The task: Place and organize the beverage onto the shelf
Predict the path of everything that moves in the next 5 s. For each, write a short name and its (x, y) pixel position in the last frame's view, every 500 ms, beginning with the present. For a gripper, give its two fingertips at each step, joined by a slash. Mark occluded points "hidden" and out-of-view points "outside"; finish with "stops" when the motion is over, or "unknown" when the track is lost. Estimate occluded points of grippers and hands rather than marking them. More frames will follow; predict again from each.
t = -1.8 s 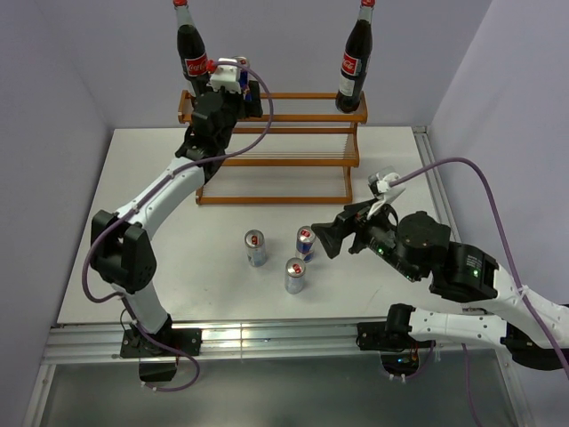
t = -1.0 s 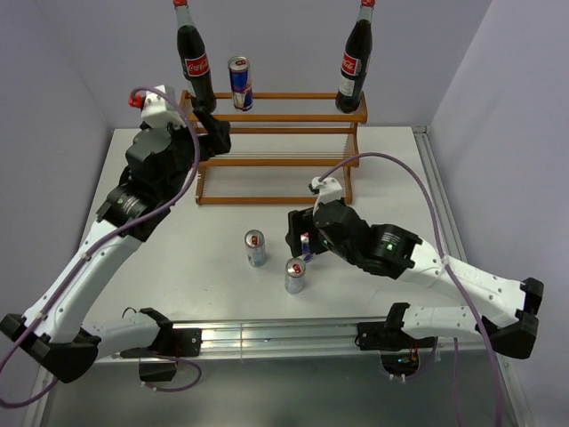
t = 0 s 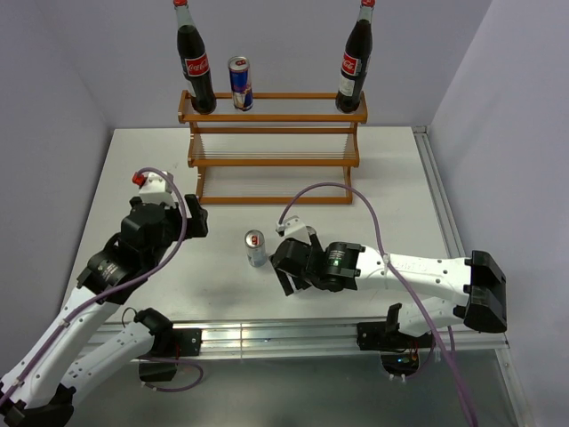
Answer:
silver Red Bull can: (295, 275) (295, 275) (295, 270) (299, 258) (303, 246) (305, 235) (300, 234) (295, 235) (286, 206) (273, 153) (274, 87)
robot's left gripper: (171, 213)/(205, 212) (167, 209)/(201, 203) (191, 205)/(223, 201) (200, 206)/(230, 204) (247, 216)/(272, 229) (278, 231)/(301, 258) (282, 222)/(308, 247) (295, 227)/(306, 238) (286, 222)/(301, 236) (268, 159)/(287, 166) (268, 92)/(288, 95)
robot's right gripper: (287, 281)/(311, 268) (291, 277)/(307, 267) (292, 270)/(309, 260) (293, 272)/(309, 262) (304, 254)/(322, 244) (308, 232)/(328, 221) (301, 235)/(320, 223) (293, 235)/(311, 223) (283, 231)/(316, 213) (326, 221)/(357, 208) (327, 226)/(359, 214)

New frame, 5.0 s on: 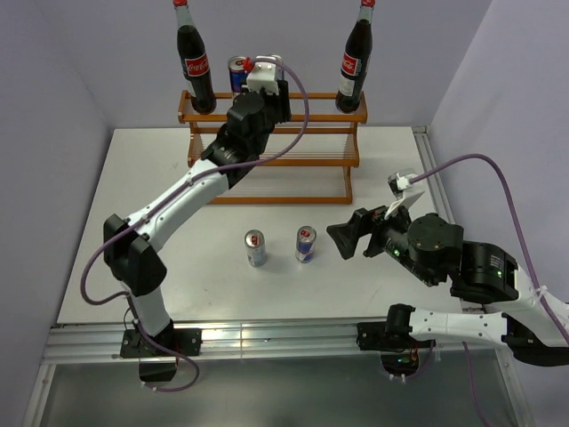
robot's left gripper: (268, 90)/(288, 92) (264, 93)/(283, 95) (258, 91)/(276, 93) (258, 92)/(276, 93) (255, 94)/(282, 96) (253, 99)/(285, 102) (231, 111)/(267, 109) (177, 182)/(214, 180) (155, 203)/(190, 197) (165, 203)/(199, 199) (168, 203)/(202, 200)
robot's right gripper: (328, 226)/(360, 214) (332, 225)/(363, 214) (327, 228)/(359, 216) (324, 229)/(356, 217) (322, 231)/(354, 218) (316, 232)/(348, 218) (302, 235)/(335, 223) (297, 233)/(330, 225) (294, 237)/(326, 231) (296, 238)/(327, 232) (295, 237)/(320, 231)

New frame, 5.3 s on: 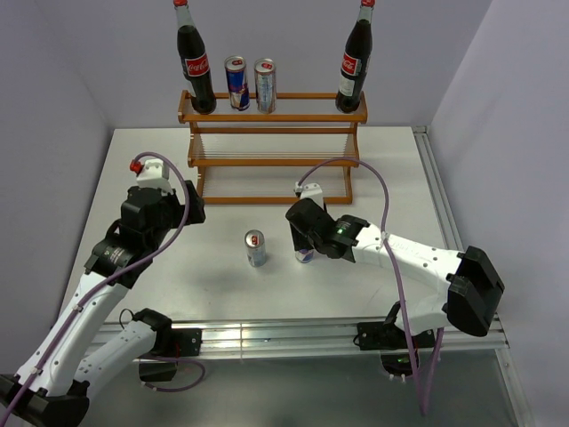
blue Red Bull can: (305, 244) (312, 246) (317, 224) (319, 229) (318, 230) (322, 230) (314, 219) (311, 217) (308, 212) (297, 180) (298, 128)
robot's left gripper: (168, 203)/(202, 200) (169, 199)/(202, 196) (217, 171)/(246, 173) (271, 194)/(293, 220) (290, 203)/(312, 233) (296, 204)/(317, 235) (300, 204)/(322, 234) (307, 210)/(319, 226) (306, 203)/(320, 219) (290, 183)/(307, 194) (286, 119)/(306, 121)
robot's right gripper: (299, 237)/(315, 233) (305, 239)/(324, 233) (314, 213)/(334, 207) (315, 218)/(335, 209) (312, 221)/(332, 211) (315, 221)/(335, 210) (307, 215)/(326, 204) (303, 213)/(323, 202) (296, 205)/(328, 191) (329, 191)/(362, 184) (347, 201)/(380, 198)

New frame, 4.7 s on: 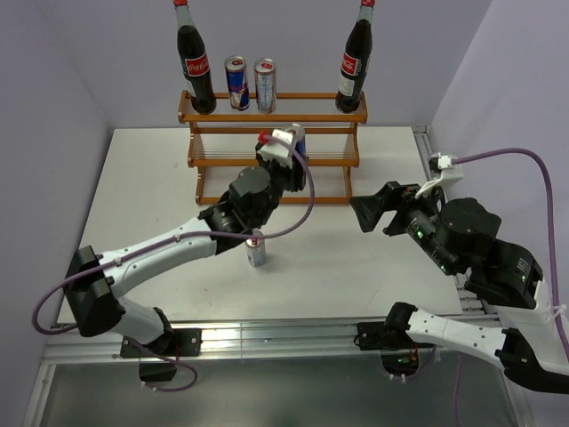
blue Red Bull can: (296, 149) (299, 109) (299, 91) (296, 88) (292, 86) (288, 85) stops
robot's left gripper: (287, 150)/(307, 156) (289, 105)/(309, 107) (289, 95)/(308, 98) (285, 90)/(304, 92) (282, 89)/(301, 91) (279, 90)/(298, 92) (277, 91)/(296, 93) (276, 105)/(299, 109) (271, 111)/(301, 115) (258, 115)/(292, 118) (199, 167)/(233, 157)
robot's right gripper: (350, 197)/(383, 193) (347, 201)/(380, 198) (344, 203)/(377, 200) (340, 203)/(373, 200) (334, 203)/(367, 199) (332, 203)/(365, 199) (326, 203)/(358, 198) (322, 205)/(354, 199) (319, 206)/(351, 200) stops

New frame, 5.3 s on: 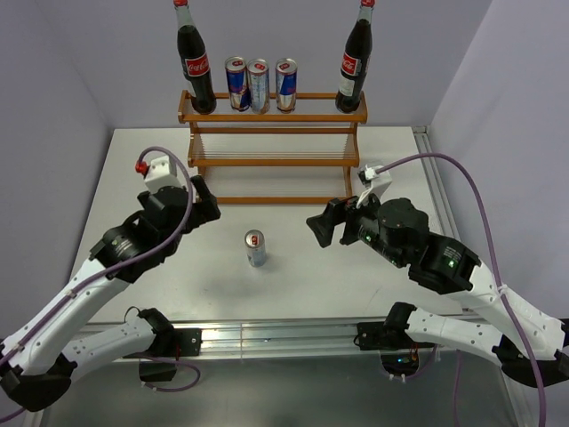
silver Red Bull can: (255, 248) (255, 248) (255, 248) (255, 248) (255, 248) (255, 248) (256, 249) (276, 256) (285, 279) (284, 274) (286, 249)
robot's left gripper: (180, 209)/(214, 199) (187, 229)/(220, 222) (198, 235)/(232, 231) (218, 235)/(252, 235) (239, 237)/(269, 240) (246, 241)/(264, 242) (245, 237)/(263, 241) (268, 244)/(281, 254) (278, 260)/(283, 274) (277, 244)/(285, 268) (246, 178)/(271, 196)
robot's right gripper: (309, 218)/(339, 207) (311, 224)/(340, 213) (317, 220)/(348, 213) (318, 224)/(350, 216) (323, 224)/(355, 216) (321, 225)/(353, 217) (311, 236)/(340, 223) (281, 267)/(296, 241) (279, 290)/(282, 268) (277, 284)/(279, 265) (279, 255)/(288, 239)

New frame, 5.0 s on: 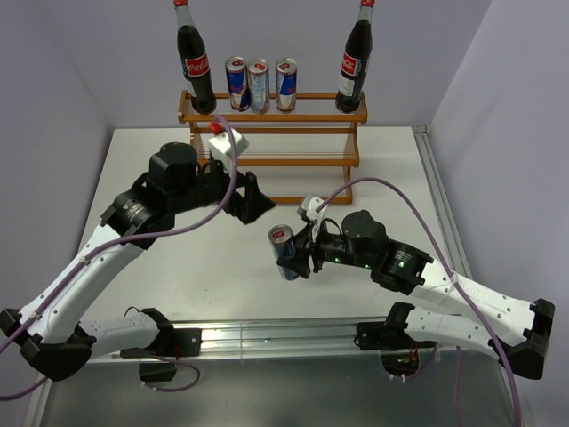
silver Red Bull can: (284, 253) (308, 185) (322, 123) (312, 96) (310, 91) (308, 88) stops
robot's left gripper: (251, 183)/(275, 203) (184, 171)/(219, 171) (183, 210)/(216, 211) (181, 207)/(215, 208) (182, 207)/(215, 208) (182, 205)/(215, 206) (182, 205)/(215, 205) (179, 204)/(212, 204) (164, 203)/(198, 198) (143, 202)/(176, 192) (129, 209)/(164, 197)
robot's right gripper: (278, 259)/(287, 242) (300, 184)/(318, 178) (312, 121)/(332, 117) (301, 95)/(321, 90) (300, 91)/(319, 86) (298, 89)/(317, 83) (297, 89)/(318, 84) (294, 95)/(322, 88) (302, 101)/(335, 94) (341, 139)/(376, 138) (386, 193)/(422, 197)

